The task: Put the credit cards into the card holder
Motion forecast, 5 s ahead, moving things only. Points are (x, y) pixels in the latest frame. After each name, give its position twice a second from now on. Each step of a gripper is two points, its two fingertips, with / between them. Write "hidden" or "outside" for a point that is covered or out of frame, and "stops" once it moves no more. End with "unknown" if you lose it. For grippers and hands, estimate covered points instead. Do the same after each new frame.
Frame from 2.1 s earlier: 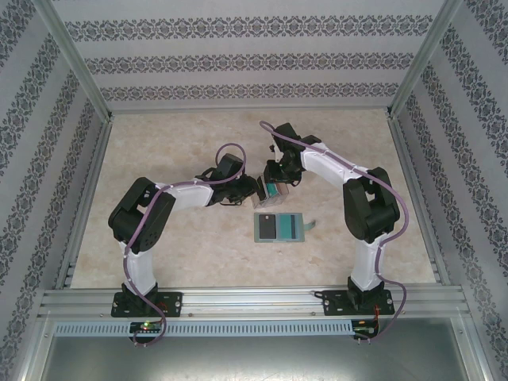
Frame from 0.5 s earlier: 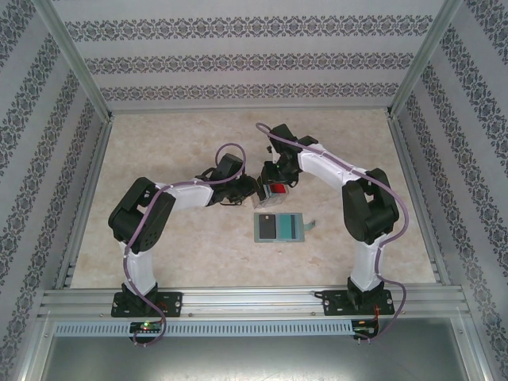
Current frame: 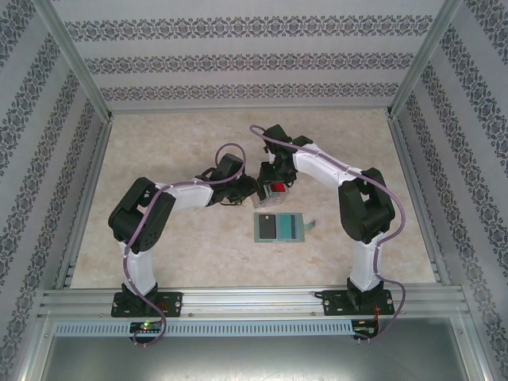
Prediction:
robot's right gripper: (266, 182)/(276, 181) (268, 181)/(277, 180) (273, 179)/(278, 179) (278, 179)/(283, 179) (284, 178)/(291, 177) (282, 178)/(291, 176) (278, 179)/(289, 177) (282, 176)/(293, 174) (285, 174)/(291, 173) (286, 173)/(288, 172) (286, 171)/(286, 171)

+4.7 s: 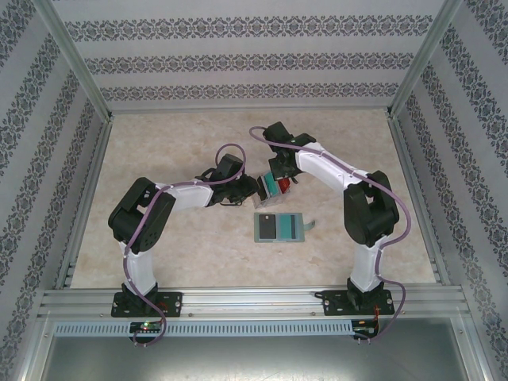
red VIP credit card: (283, 180) (282, 177) (282, 172) (282, 177) (281, 184) (280, 183) (282, 180) (289, 190) (299, 211) (304, 224) (302, 223)
robot's left gripper: (252, 192)/(257, 189) (252, 192)/(257, 189) (251, 190)/(257, 186) (249, 186)/(259, 180) (265, 188)/(276, 181) (275, 185)/(278, 182) (278, 179)/(278, 179) (271, 185)/(277, 178) (244, 223)/(258, 217) (245, 228)/(257, 223) (248, 228)/(258, 224)
robot's right gripper: (287, 172)/(287, 172) (283, 171)/(283, 171) (283, 170)/(283, 170) (292, 172)/(292, 172) (291, 186)/(291, 186) (287, 179)/(287, 179) (287, 178)/(289, 182) (288, 180)/(288, 180) (307, 218)/(307, 218) (307, 221)/(307, 221) (303, 220)/(304, 220)

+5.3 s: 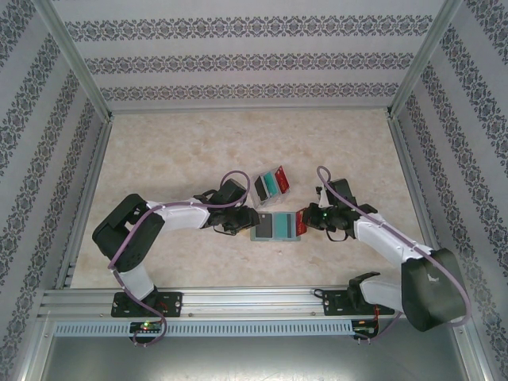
red VIP credit card: (302, 222) (300, 221) (299, 222) (293, 217) (288, 213) (297, 209) (286, 214) (278, 222) (273, 222) (269, 223) (265, 224)
robot's right gripper: (303, 219)/(304, 219) (302, 219)/(302, 219) (301, 219)/(301, 219) (297, 218)/(297, 219) (286, 212)/(286, 212) (294, 210)/(295, 210) (288, 207)/(289, 208) (282, 221)/(282, 222) (276, 220)/(276, 220) (275, 221)/(276, 221) (268, 221)/(269, 222)

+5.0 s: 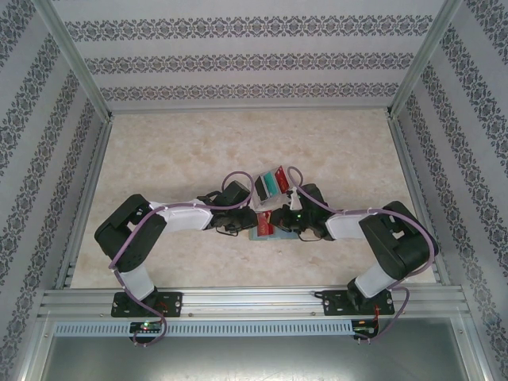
clear plastic card rack: (270, 188) (270, 188) (270, 188) (270, 188) (270, 188) (270, 188) (270, 188) (270, 187) (274, 185) (280, 182) (283, 181)
black credit card with stripe: (261, 189) (261, 189) (261, 189) (261, 189) (261, 189) (260, 189) (260, 189) (260, 188) (264, 187) (272, 184) (275, 184)
robot's left gripper: (250, 226)/(255, 224) (250, 225)/(255, 224) (250, 225)/(256, 224) (250, 225)/(256, 223) (243, 222)/(252, 218) (232, 210)/(243, 205) (228, 210)/(239, 205) (227, 211)/(239, 205) (229, 211)/(240, 206) (230, 211)/(241, 206) (251, 201)/(262, 194)
robot's right gripper: (268, 221)/(269, 222) (268, 221)/(275, 224) (270, 226)/(271, 226) (266, 225)/(269, 226) (269, 198)/(278, 199) (260, 189)/(269, 186) (262, 189)/(271, 185) (266, 186)/(272, 182) (269, 183)/(271, 182) (271, 178)/(271, 178) (286, 185)/(286, 185)

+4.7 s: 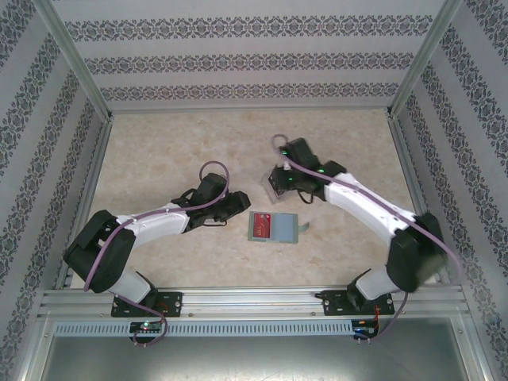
black credit card with stripe: (275, 183) (275, 185) (274, 186) (272, 194) (270, 210) (270, 221) (272, 225) (275, 226) (281, 227) stops
robot's left gripper: (236, 210)/(248, 203) (259, 196)/(268, 189) (266, 190)/(269, 187) (267, 186)/(267, 186) (266, 208)/(267, 208) (264, 221)/(264, 220) (266, 224)/(266, 224) (273, 225)/(274, 225) (278, 225)/(280, 224) (273, 225)/(283, 223) (266, 223)/(278, 220)
robot's right gripper: (281, 178)/(281, 178) (283, 187)/(283, 187) (279, 188)/(279, 188) (280, 190)/(282, 192) (286, 217)/(292, 221) (291, 222)/(297, 225) (291, 224)/(297, 226) (291, 224)/(297, 226) (291, 224)/(297, 226) (291, 218)/(298, 221) (290, 202)/(298, 204)

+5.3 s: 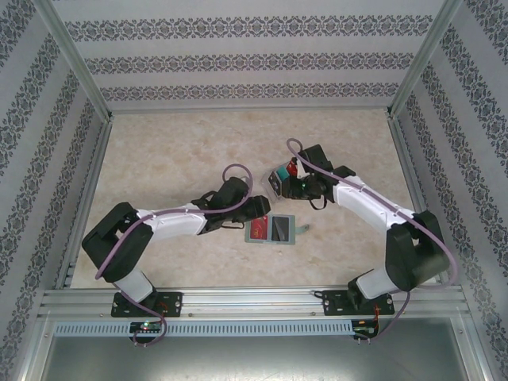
robot's left gripper: (256, 211)/(268, 207) (239, 205)/(252, 199) (232, 206)/(246, 199) (232, 206)/(246, 199) (233, 207)/(246, 199) (233, 207)/(247, 200) (234, 208)/(247, 200) (245, 202)/(258, 193) (266, 187)/(272, 182) (270, 181)/(270, 181) (270, 181)/(272, 178)
robot's right gripper: (285, 191)/(294, 192) (277, 182)/(286, 179) (273, 180)/(282, 176) (276, 182)/(284, 177) (279, 179)/(284, 176) (281, 177)/(283, 176) (280, 172)/(280, 172) (289, 175)/(289, 175) (279, 179)/(279, 179) (281, 182)/(284, 185) (281, 178)/(282, 178)

